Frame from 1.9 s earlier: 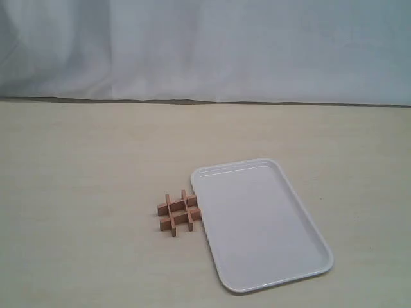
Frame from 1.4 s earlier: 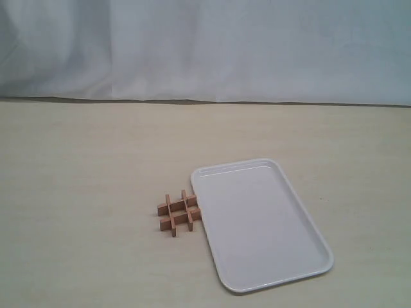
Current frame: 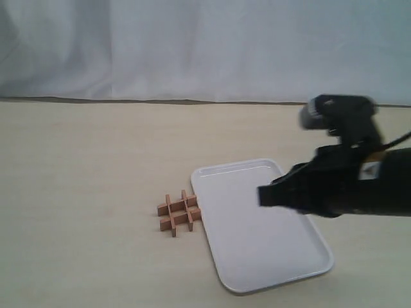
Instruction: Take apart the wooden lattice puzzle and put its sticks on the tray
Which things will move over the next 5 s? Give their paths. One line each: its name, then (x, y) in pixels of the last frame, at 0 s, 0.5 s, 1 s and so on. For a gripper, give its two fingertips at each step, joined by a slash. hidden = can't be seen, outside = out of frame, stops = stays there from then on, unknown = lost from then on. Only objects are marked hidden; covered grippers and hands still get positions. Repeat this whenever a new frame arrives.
notched wooden stick: (187, 210) hidden hidden hidden hidden (183, 211) (183, 198) (227, 177) (263, 177) (267, 184) (267, 184)
robot's right gripper: (285, 184)/(288, 183) (180, 256)/(183, 254) (187, 232)/(205, 224) (182, 227)/(204, 218) (181, 227)/(202, 219) (187, 228)/(192, 226) (188, 224)/(192, 223) (232, 181)/(236, 180) (272, 190)/(275, 189) (260, 183)/(278, 179) (187, 226)/(206, 215)

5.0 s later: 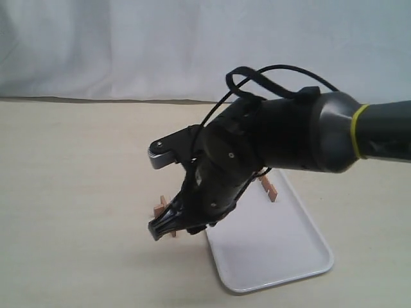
notched wooden stick: (168, 216) hidden (168, 216) (168, 212) (168, 207) (168, 203) (197, 171) hidden hidden hidden (272, 220)
robot's right gripper: (187, 226)/(206, 215) (160, 255)/(179, 244) (164, 242)/(183, 233) (162, 237)/(181, 229) (172, 237)/(175, 235) (173, 221)/(177, 220) (207, 191)/(212, 189) (283, 223)/(287, 222) (276, 233)/(286, 231) (209, 212)/(233, 198) (189, 218)/(206, 198)

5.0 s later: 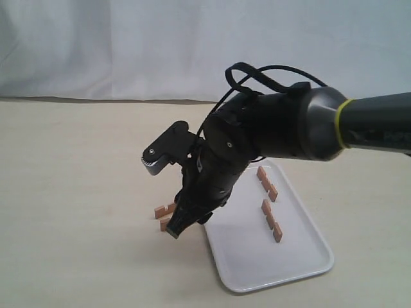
notched wooden stick: (180, 219) (180, 219) (180, 219) (181, 219) (172, 205) (212, 190) (234, 185) (228, 193) stops
robot's right gripper: (189, 218)/(206, 198) (188, 226)/(200, 204) (188, 232)/(198, 205) (180, 235)/(186, 215) (172, 215)/(173, 212) (234, 180)/(236, 179) (235, 181)/(240, 179) (222, 151)/(243, 144) (138, 196)/(160, 166) (160, 225)/(171, 190) (166, 222)/(173, 190)

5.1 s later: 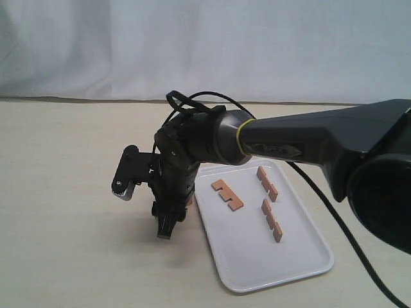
notched wooden stick: (173, 207) (173, 207) (208, 183) (237, 185) (241, 191) stops
robot's right gripper: (166, 221)/(173, 192) (168, 211)/(169, 207) (179, 170)/(181, 167) (239, 189)/(241, 187) (235, 188)/(244, 185) (233, 157)/(252, 150) (321, 168)/(324, 167) outside outside outside outside

